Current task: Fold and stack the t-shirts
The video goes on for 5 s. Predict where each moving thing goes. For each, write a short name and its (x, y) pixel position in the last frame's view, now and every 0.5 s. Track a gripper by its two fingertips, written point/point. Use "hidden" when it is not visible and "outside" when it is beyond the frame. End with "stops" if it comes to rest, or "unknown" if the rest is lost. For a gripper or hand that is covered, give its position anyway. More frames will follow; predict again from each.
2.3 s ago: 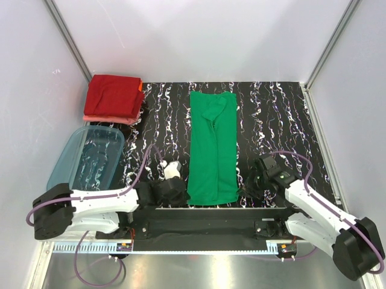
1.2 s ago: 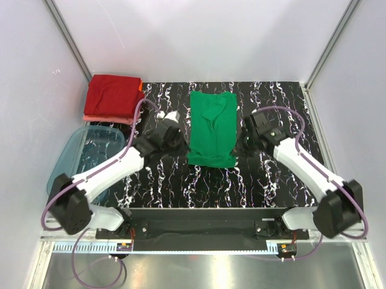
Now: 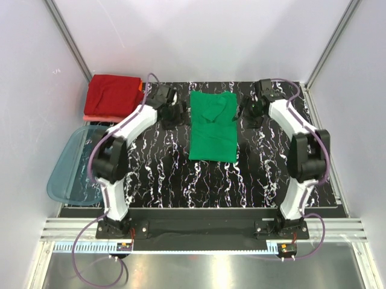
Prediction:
green t-shirt: (213, 127) (213, 127) (213, 127) (213, 127) (213, 131) (211, 145) (211, 159) (210, 152) (211, 150) (212, 143) (212, 142)
robot's left gripper: (176, 129)/(191, 125) (173, 162)/(187, 159) (182, 160)/(194, 156) (187, 161)/(195, 158) (193, 163)/(193, 163) (193, 178)/(193, 178) (186, 187)/(186, 187) (183, 161)/(183, 161) (183, 139)/(183, 139) (177, 126)/(184, 124) (169, 134)/(184, 129)
robot's right gripper: (233, 121)/(246, 127) (230, 158)/(242, 162) (233, 158)/(241, 163) (233, 160)/(236, 161) (235, 162)/(235, 162) (240, 168)/(240, 168) (242, 180)/(242, 180) (241, 157)/(241, 157) (239, 134)/(239, 134) (225, 113)/(237, 119) (229, 125)/(245, 132)

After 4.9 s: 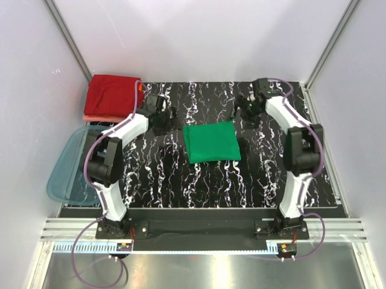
green t-shirt: (212, 142) (212, 142) (212, 143) (213, 143) (191, 139) (157, 121) (142, 96) (134, 85) (124, 85) (123, 86) (120, 86)
robot's left gripper: (167, 133)/(182, 129) (180, 134)/(193, 131) (189, 133)/(198, 131) (195, 133)/(195, 133) (177, 123)/(177, 123) (152, 105)/(152, 105) (139, 73)/(139, 73) (128, 65)/(128, 65) (117, 65)/(117, 65) (114, 65)/(114, 65) (111, 66)/(111, 66)
robot's right gripper: (228, 121)/(243, 128) (233, 142)/(249, 149) (233, 147)/(249, 153) (230, 159)/(243, 167) (229, 161)/(241, 168) (228, 163)/(239, 169) (227, 166)/(237, 172) stops

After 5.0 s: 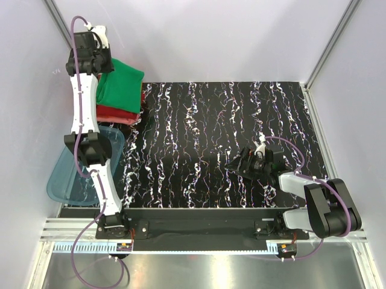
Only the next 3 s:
green t-shirt: (119, 86) (116, 88) (113, 93) stops
translucent blue plastic bin: (86, 165) (86, 165) (86, 165) (86, 165) (86, 165) (86, 164) (92, 159)
robot's left gripper: (111, 66)/(111, 66) (104, 62)/(104, 62) (74, 80)/(92, 75) (86, 73)/(105, 67) (89, 124)/(110, 115) (98, 151)/(116, 141) (109, 143)/(129, 138)

